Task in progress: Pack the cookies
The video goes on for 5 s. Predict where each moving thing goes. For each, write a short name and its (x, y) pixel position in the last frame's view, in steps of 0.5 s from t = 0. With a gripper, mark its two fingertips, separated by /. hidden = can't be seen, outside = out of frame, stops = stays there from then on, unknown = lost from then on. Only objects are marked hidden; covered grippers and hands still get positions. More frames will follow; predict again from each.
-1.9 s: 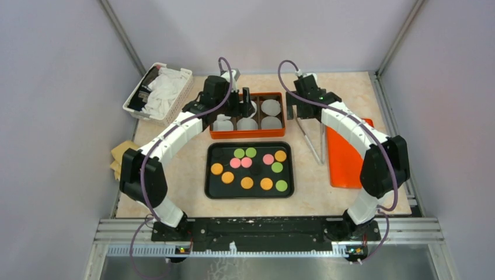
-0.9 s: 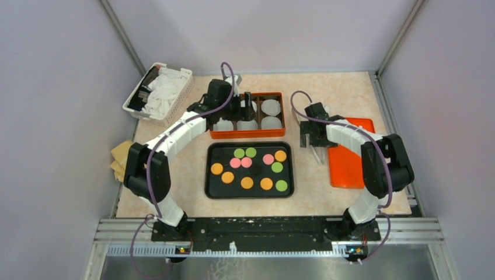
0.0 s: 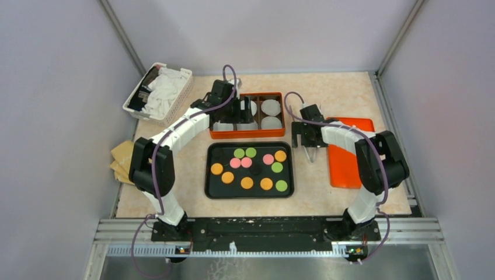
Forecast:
metal tongs: (309, 138) (303, 134) (301, 132) (306, 134) (307, 122) (308, 113) (306, 115) (292, 132) (279, 159) (275, 173) (274, 181)
robot's left gripper: (236, 121)/(253, 121) (237, 123)/(254, 123) (238, 131)/(254, 131) (237, 125)/(253, 125) (236, 123)/(253, 123) (230, 119)/(247, 119) (203, 110)/(224, 107) (205, 114)/(225, 112) (205, 118)/(225, 115) stops
robot's right gripper: (295, 146)/(316, 146) (290, 137)/(311, 137) (291, 135)/(308, 137) (300, 137)/(310, 137) (304, 126)/(315, 125) (305, 124)/(316, 123) (305, 119)/(315, 118) (290, 133)/(299, 130) (274, 166)/(282, 161) (273, 173)/(281, 169) (272, 183)/(280, 177)

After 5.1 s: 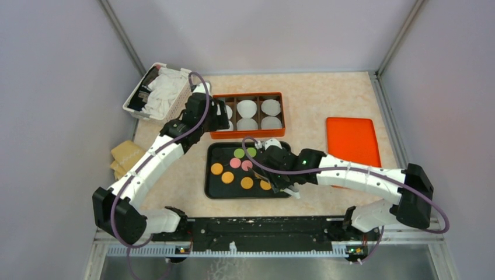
metal tongs: (275, 183) (277, 190) (263, 167) (241, 126) (236, 120) (236, 120) (238, 122) (251, 136) (267, 177) (269, 203) (269, 203)
black cookie: (257, 170) (257, 173) hidden hidden hidden hidden hidden (224, 112) stops
robot's left gripper: (206, 122)/(227, 119) (209, 124)/(229, 122) (195, 108)/(214, 102) (184, 103)/(202, 94) (185, 104)/(203, 95) (186, 105)/(204, 96) (185, 105)/(203, 96) (185, 106)/(203, 96) (191, 111)/(206, 100) stops
robot's right gripper: (273, 185)/(281, 180) (278, 193)/(286, 189) (262, 168)/(270, 163) (240, 126)/(247, 122) (234, 120)/(241, 116) (233, 121)/(240, 117) (231, 122)/(239, 116) (242, 131)/(251, 125) (265, 186)/(273, 179) (264, 206)/(273, 198) (268, 205)/(278, 198)

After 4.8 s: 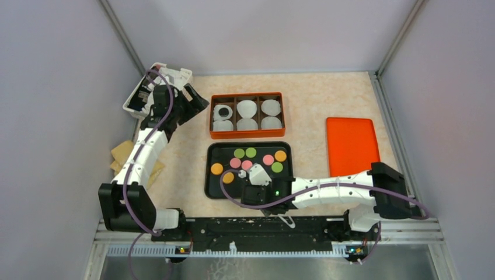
metal tongs: (270, 205) (268, 200) (267, 200) (260, 189) (258, 176) (265, 193) (266, 195) (266, 194) (265, 194) (258, 186) (241, 152)
orange cookie: hidden (251, 177) hidden hidden hidden hidden hidden hidden hidden (241, 166) (233, 167)
robot's left gripper: (192, 113)/(207, 102) (193, 113)/(208, 102) (194, 112)/(209, 101) (193, 111)/(208, 100) (185, 109)/(202, 99) (186, 108)/(203, 98) (185, 107)/(202, 97) (185, 107)/(202, 97) (186, 107)/(202, 98) (184, 109)/(201, 100) (177, 110)/(193, 99)
robot's right gripper: (268, 205)/(278, 198) (267, 199)/(277, 192) (267, 201)/(276, 195) (259, 191)/(267, 186) (255, 173)/(263, 168) (265, 196)/(272, 191) (266, 196)/(274, 191) (267, 195)/(278, 189) (266, 197)/(275, 192) (256, 189)/(264, 184) (237, 149)/(245, 145)

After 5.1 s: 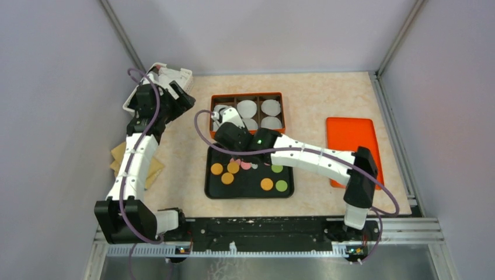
metal tongs: (238, 147) (249, 173) (252, 193) (250, 198) (245, 196) (244, 193) (240, 186) (241, 163) (236, 141) stops
robot's right gripper: (236, 148)/(243, 144) (247, 174)/(254, 169) (252, 197)/(258, 191) (251, 202)/(257, 196) (243, 203)/(252, 193) (243, 198)/(251, 191) (237, 191)/(244, 184) (241, 163)/(248, 157) (234, 141)/(241, 136) stops

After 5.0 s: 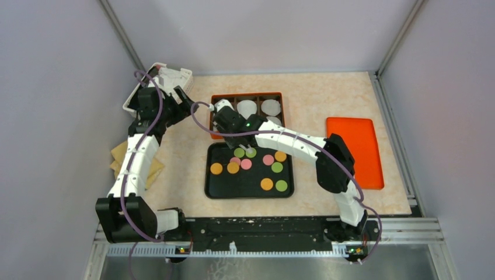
metal tongs: (236, 139) (242, 139) (254, 154) (258, 185) (251, 188) (248, 183) (247, 174) (250, 144) (253, 121) stops
robot's right gripper: (232, 140)/(240, 134) (233, 136)/(241, 131) (251, 158)/(258, 153) (255, 190)/(263, 184) (250, 190)/(258, 183) (247, 190)/(254, 183) (247, 179)/(254, 173) (256, 136)/(264, 132) (255, 125)/(262, 121) (250, 119)/(257, 115) (250, 121)/(259, 117)

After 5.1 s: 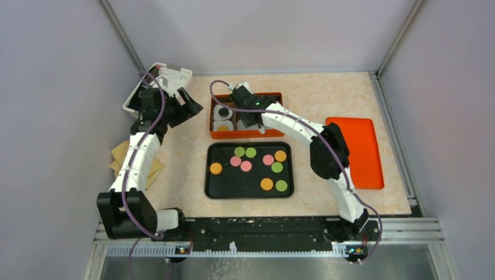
metal tongs: (254, 118) (256, 128) (261, 175) (261, 185) (261, 191) (257, 179) (254, 161) (255, 146) (256, 148) (256, 147) (254, 144)
robot's right gripper: (250, 121)/(259, 116) (255, 119)/(263, 115) (258, 177)/(267, 170) (263, 193)/(273, 186) (261, 192)/(267, 187) (255, 184)/(261, 180) (256, 148)/(263, 145) (254, 145)/(260, 141) (254, 146)/(260, 143) (253, 147)/(261, 143) (254, 142)/(261, 139)

